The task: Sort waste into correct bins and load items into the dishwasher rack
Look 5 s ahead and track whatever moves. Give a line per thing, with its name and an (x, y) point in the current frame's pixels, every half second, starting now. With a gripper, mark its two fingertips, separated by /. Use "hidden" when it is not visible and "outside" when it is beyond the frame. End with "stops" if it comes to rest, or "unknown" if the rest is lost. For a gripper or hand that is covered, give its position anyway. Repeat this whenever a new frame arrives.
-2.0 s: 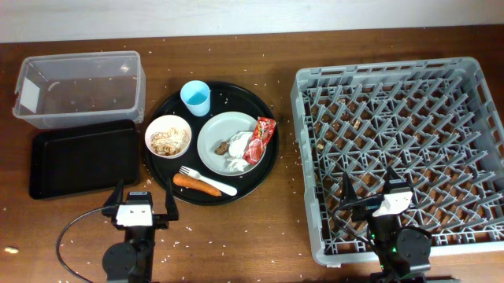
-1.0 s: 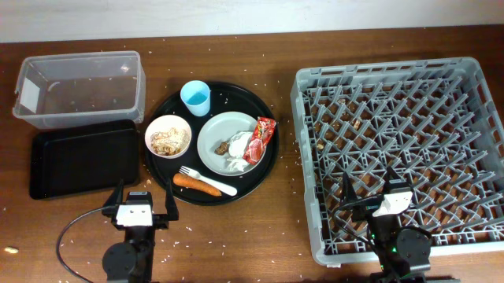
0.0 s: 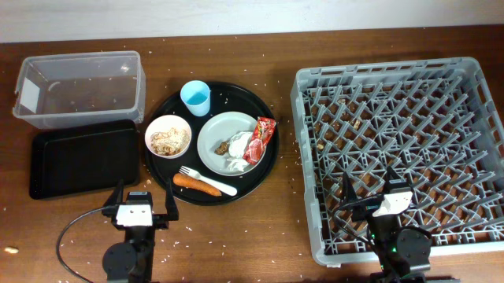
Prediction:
pink bowl: (168, 136) (168, 136) (168, 136) (168, 136) (168, 136) (168, 136) (168, 136) (167, 138) (155, 139) (110, 128) (100, 148)
rice and noodle leftovers: (168, 141) (168, 141) (168, 141) (168, 141) (168, 141) (168, 141) (168, 141) (167, 144) (154, 144) (106, 135) (92, 170)
robot's left gripper: (123, 181)/(166, 179) (123, 181)/(166, 179) (123, 181)/(166, 179) (118, 173)/(164, 172) (106, 76)/(154, 78) (163, 105)/(193, 104) (185, 136)/(195, 135) (188, 140)/(192, 140) (186, 139)/(186, 139) (127, 116)/(127, 116) (103, 136)/(103, 136)
robot's right gripper: (346, 173)/(386, 168) (346, 173)/(386, 168) (346, 173)/(386, 168) (339, 175)/(375, 165) (345, 103)/(389, 91) (316, 111)/(351, 103) (317, 117)/(351, 109) stops

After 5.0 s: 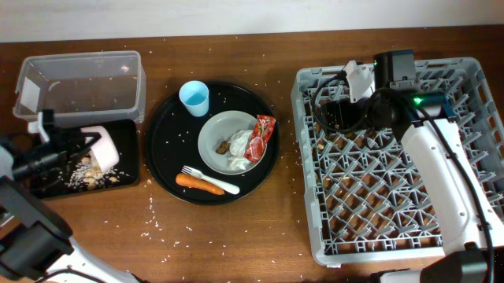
pink bowl: (100, 148) (77, 134) (82, 133) (85, 122) (88, 112) (170, 117) (171, 127) (174, 138) stops
robot's left gripper: (103, 136)/(103, 136) (70, 123)/(70, 123) (73, 121)/(73, 121) (70, 117)/(70, 117) (66, 101)/(66, 101) (201, 109)/(201, 109) (196, 135)/(196, 135) (190, 134)/(195, 134) (182, 85)/(202, 87) (177, 64)/(206, 72) (191, 63)/(215, 76)

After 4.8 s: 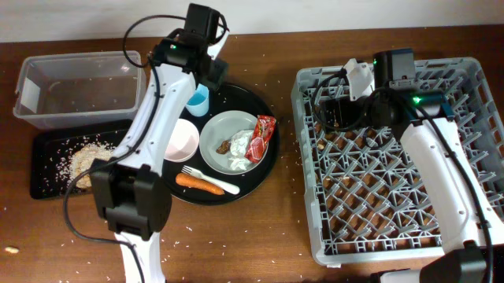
blue cup: (194, 98) (194, 98) (194, 99) (206, 94) (233, 79) (261, 64) (268, 66) (310, 86) (357, 156) (361, 206) (357, 207)
robot's left gripper: (187, 60)/(213, 72) (198, 77)/(213, 83) (200, 101)/(211, 104) (206, 105)/(206, 105) (231, 53)/(231, 53) (263, 53)/(263, 53) (267, 58)/(267, 58) (255, 58)/(257, 50) (176, 67)/(196, 63) (171, 67)/(192, 64) (167, 77)/(195, 73)
robot's right gripper: (317, 116)/(351, 109) (317, 116)/(351, 109) (317, 116)/(351, 109) (317, 116)/(351, 109) (295, 86)/(321, 75) (276, 79)/(293, 57) (264, 81)/(273, 65) (314, 72)/(325, 68) (356, 172)/(380, 176) (351, 203)/(382, 210) (341, 115)/(380, 121)

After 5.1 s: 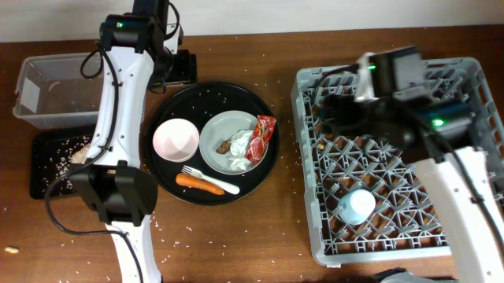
pink bowl: (176, 140) (176, 140) (176, 140) (179, 141) (227, 114) (367, 75) (366, 88) (350, 96) (335, 99) stops
robot's left gripper: (167, 83)/(195, 80) (125, 88)/(154, 78) (124, 87)/(154, 77) (124, 87)/(154, 77) (119, 89)/(156, 76) stops
robot's right gripper: (318, 113)/(357, 114) (194, 119)/(220, 115) (193, 141)/(204, 139) (199, 139)/(199, 139) (247, 98)/(247, 98) (397, 66)/(397, 66) (372, 85)/(372, 84) (345, 85)/(346, 84) (311, 101)/(344, 90) (263, 106)/(301, 100) (236, 114)/(272, 107)

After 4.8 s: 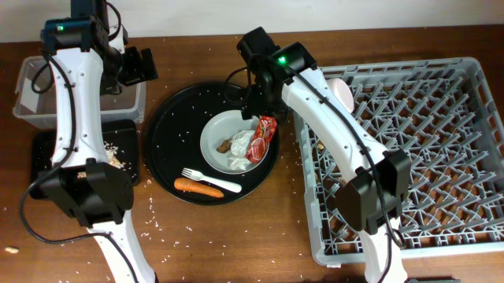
red wrapper: (261, 139) (261, 139) (261, 139) (261, 139) (261, 139) (261, 139) (261, 139) (256, 137) (237, 119) (149, 41) (102, 61)
crumpled white napkin: (241, 149) (241, 149) (241, 149) (241, 149) (241, 149) (241, 149) (241, 150) (238, 151) (220, 139) (148, 75) (110, 84)
robot's left gripper: (119, 88)/(156, 75) (119, 87)/(156, 74) (118, 80)/(155, 68) (120, 80)/(157, 68) (198, 99)/(234, 105) (208, 120)/(240, 133) (242, 128)/(265, 149) (239, 133)/(259, 148) (248, 133)/(248, 133) (139, 48)/(139, 48) (97, 75)/(120, 63)
robot's right gripper: (249, 111)/(286, 105) (219, 132)/(253, 120) (219, 137)/(249, 129) (237, 134)/(265, 134) (363, 76)/(400, 92) (360, 83)/(402, 94) (362, 85)/(404, 96) stops

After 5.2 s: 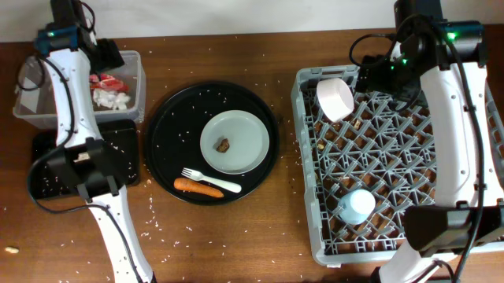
grey plate: (235, 142) (235, 142) (235, 142) (235, 142) (233, 142) (232, 142) (221, 139) (221, 139) (221, 139) (218, 136) (212, 125)
brown food scrap: (223, 145) (223, 145) (223, 145) (223, 145) (220, 146) (217, 146) (206, 145) hidden hidden hidden hidden
robot's left gripper: (92, 73)/(119, 61) (133, 54)/(168, 58) (188, 80)/(221, 89) (240, 138)/(262, 154) (233, 139)/(255, 156) (207, 132)/(231, 144) (194, 111)/(222, 124) (239, 126)/(264, 143) (242, 146)/(260, 157) (248, 151)/(248, 151) (239, 141)/(239, 141)

